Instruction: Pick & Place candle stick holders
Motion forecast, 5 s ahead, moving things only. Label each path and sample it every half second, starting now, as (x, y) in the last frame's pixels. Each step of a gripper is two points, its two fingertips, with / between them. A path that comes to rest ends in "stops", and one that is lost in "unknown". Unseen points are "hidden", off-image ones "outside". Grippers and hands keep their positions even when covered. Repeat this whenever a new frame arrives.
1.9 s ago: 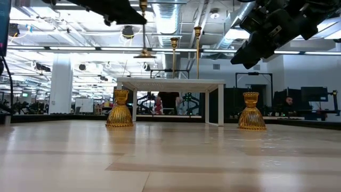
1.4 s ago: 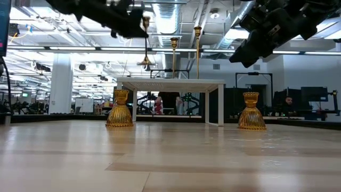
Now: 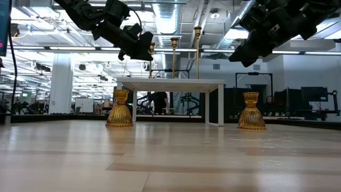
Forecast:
robot's left gripper: (152, 59)/(152, 59) (154, 63)/(155, 62) (151, 64)/(154, 64) (153, 63)/(156, 63) (153, 63)/(156, 63) (153, 63)/(156, 63) (152, 63)/(156, 62) (152, 63)/(158, 62) (150, 70)/(156, 69) (142, 43)/(145, 39) (119, 34)/(111, 23)
robot's right gripper: (230, 59)/(230, 59) (230, 59)/(230, 59) (230, 59)/(230, 60) (230, 59)/(230, 60) (231, 60)/(231, 61) (233, 62)/(232, 63) (233, 62)/(232, 63) (233, 62)/(232, 63) (234, 64)/(233, 64) (237, 64)/(237, 64) (233, 56)/(233, 56)

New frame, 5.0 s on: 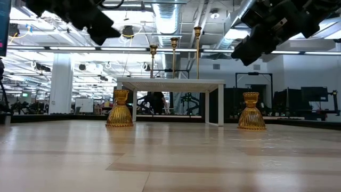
robot's left gripper: (119, 34)/(111, 23) (121, 50)/(113, 41) (118, 42)/(115, 39) (90, 24)/(90, 24) (92, 35)/(92, 35) (94, 37)/(94, 37) (95, 42)/(95, 42) (95, 42)/(95, 42) (97, 46)/(97, 46) (99, 48)/(99, 48) (99, 48)/(98, 48)
robot's right gripper: (233, 56)/(233, 56) (232, 55)/(232, 55) (226, 44)/(226, 45) (224, 43)/(224, 43) (229, 65)/(229, 65) (245, 69)/(245, 69) (252, 91)/(252, 91) (239, 82)/(239, 82) (243, 94)/(243, 94) (239, 88)/(239, 88) (246, 84)/(246, 84)

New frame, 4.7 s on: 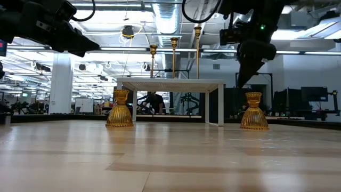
ribbed amber glass candle holder: (254, 111) (254, 111) (256, 111) (258, 109) (261, 99) (231, 58) (205, 45) (198, 53) (197, 66) (197, 68) (199, 68)
robot's left gripper: (99, 48)/(99, 48) (99, 48)/(98, 48) (99, 48)/(98, 48) (99, 48)/(98, 48) (99, 48)/(98, 48) (99, 48)/(98, 48) (99, 48)/(98, 48) (99, 49)/(99, 49) (100, 62)/(99, 62) (101, 66)/(101, 66) (102, 65)/(102, 65)
robot's right gripper: (240, 86)/(240, 86) (249, 86)/(247, 84) (260, 96)/(259, 93) (257, 102)/(257, 100) (258, 87)/(258, 87) (233, 44)/(233, 43) (210, 34)/(210, 34) (203, 44)/(203, 44) (200, 57)/(200, 57) (199, 60)/(199, 60) (200, 61)/(199, 60)

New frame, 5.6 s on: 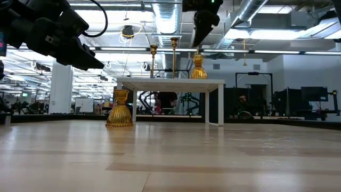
robot's left gripper: (102, 65)/(102, 64) (102, 65)/(102, 64) (102, 67)/(101, 67) (102, 67)/(101, 67) (102, 67)/(102, 66) (109, 76)/(109, 76) (121, 76)/(121, 76) (122, 80)/(120, 81) (123, 94)/(121, 95) (121, 102)/(120, 103) (119, 101)/(119, 104)
robot's right gripper: (196, 46)/(196, 45) (210, 41)/(210, 41) (208, 35)/(208, 35) (220, 38)/(220, 38) (229, 40)/(229, 40) (231, 47)/(231, 47) (232, 49)/(232, 49) (233, 53)/(233, 53) stops

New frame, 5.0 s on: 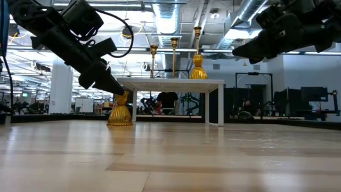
robot's left gripper: (119, 101)/(119, 104) (120, 102)/(119, 101) (122, 80)/(119, 79) (127, 63)/(125, 62) (119, 85)/(116, 85) (122, 71)/(119, 71) (116, 83)/(112, 83) (120, 80)/(115, 81) (122, 91)/(117, 93) (122, 94)/(120, 96) (121, 93)/(120, 94)

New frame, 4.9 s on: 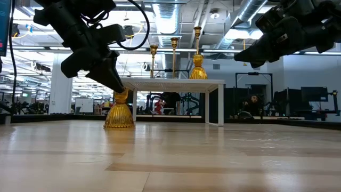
ribbed amber glass candle holder: (119, 108) (133, 86) (160, 43) (169, 52) (175, 60) (176, 66) (175, 67) (173, 68) stops
robot's left gripper: (120, 95)/(120, 96) (131, 65)/(131, 65) (155, 24)/(155, 25) (165, 35)/(165, 35) (174, 47)/(174, 47) (175, 52)/(175, 52) (171, 57)/(171, 57) (172, 56)/(172, 56) (174, 55)/(174, 56) (177, 49)/(178, 50) (173, 9)/(174, 9)

